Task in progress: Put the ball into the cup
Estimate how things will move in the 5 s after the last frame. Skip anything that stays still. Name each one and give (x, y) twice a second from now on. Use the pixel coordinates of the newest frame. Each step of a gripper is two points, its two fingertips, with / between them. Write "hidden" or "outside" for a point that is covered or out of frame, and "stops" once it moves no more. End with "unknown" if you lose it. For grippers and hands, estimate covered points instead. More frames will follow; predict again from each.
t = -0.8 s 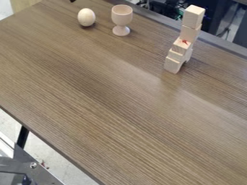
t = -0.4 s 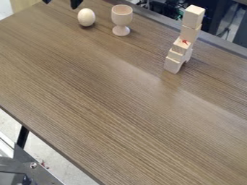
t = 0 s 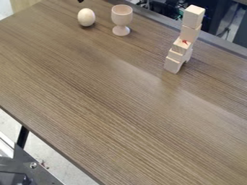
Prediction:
wooden ball: (86, 17) (86, 17) (86, 17) (86, 17) hidden hidden hidden hidden (115, 4) (119, 5) (121, 8)
black robot gripper: (55, 0)/(80, 2) (64, 3)/(87, 6) (72, 6)/(94, 9) (74, 14)/(96, 17) outside outside outside outside (105, 1)/(123, 5) (110, 2)/(127, 7) (108, 2)/(129, 7)

